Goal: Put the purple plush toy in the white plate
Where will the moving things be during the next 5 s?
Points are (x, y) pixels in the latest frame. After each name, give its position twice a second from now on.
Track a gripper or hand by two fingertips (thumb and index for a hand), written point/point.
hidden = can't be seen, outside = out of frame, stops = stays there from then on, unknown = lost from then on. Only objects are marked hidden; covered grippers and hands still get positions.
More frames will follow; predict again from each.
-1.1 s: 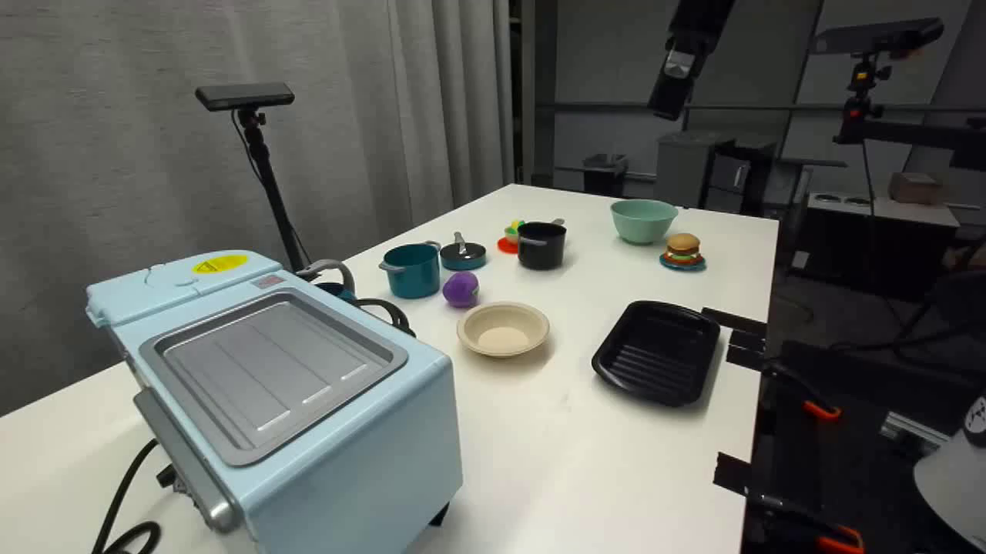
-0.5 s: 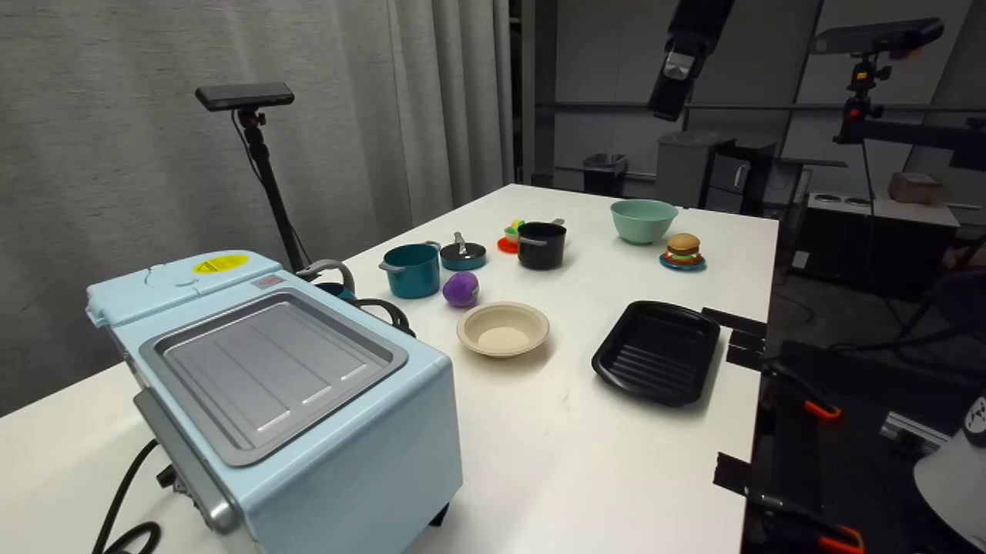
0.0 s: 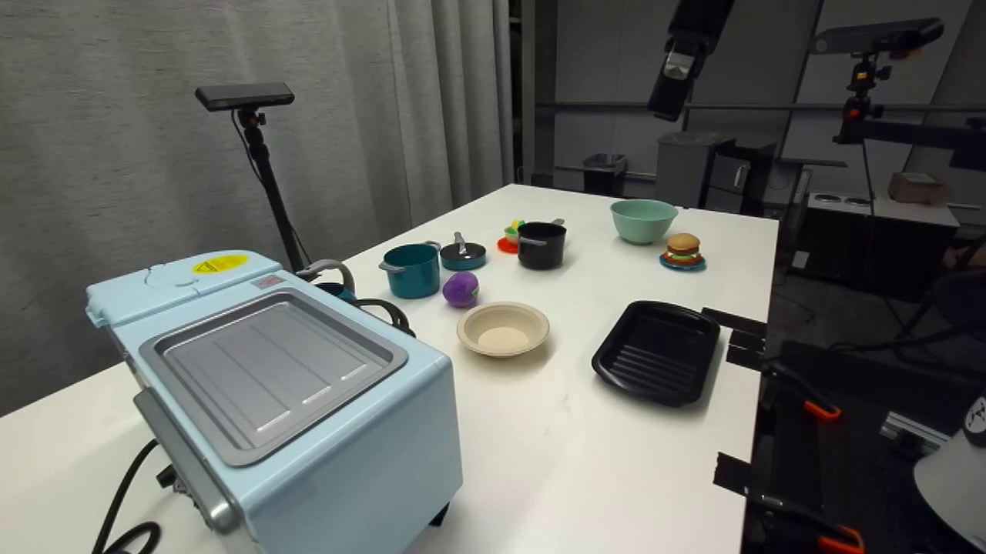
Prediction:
human hand: outside outside outside (912, 57)/(888, 72) (846, 92)/(824, 101) (779, 128)/(759, 132) (793, 131)/(774, 138) (887, 111)/(867, 122) outside (974, 99)/(955, 106) (946, 97)/(925, 106)
gripper: (664, 116)/(660, 113) (661, 128)/(654, 127) (629, 161)/(609, 171) (580, 182)/(554, 197) (538, 201)/(510, 218) (515, 226)/(487, 245) (506, 256)/(478, 276) (506, 263)/(477, 283) (506, 263)/(478, 284) (503, 264)/(475, 285) (491, 272)/(463, 293)

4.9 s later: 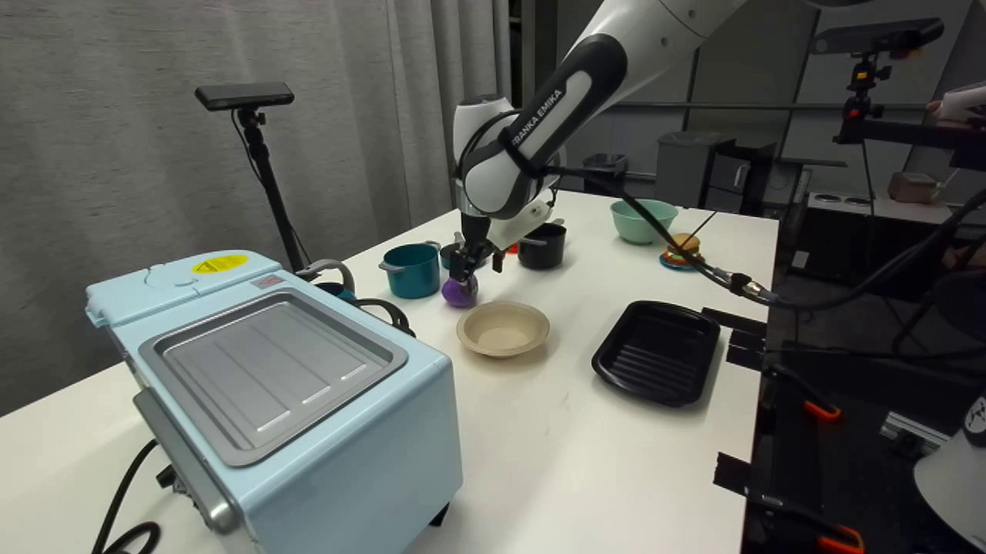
purple plush toy: (459, 289) (453, 288) (451, 288) (449, 286) (440, 252) (437, 223) (475, 255) (511, 297) (519, 322) (508, 325) (507, 325)
gripper: (496, 269)/(468, 290) (473, 281)/(444, 300) (463, 273)/(435, 290) (453, 279)/(441, 286) (438, 261)/(430, 265) (436, 217)/(428, 220) (480, 251)/(473, 256) (510, 292)/(504, 297) (516, 310)/(507, 319) (506, 292)/(483, 312) (496, 267)/(469, 287)

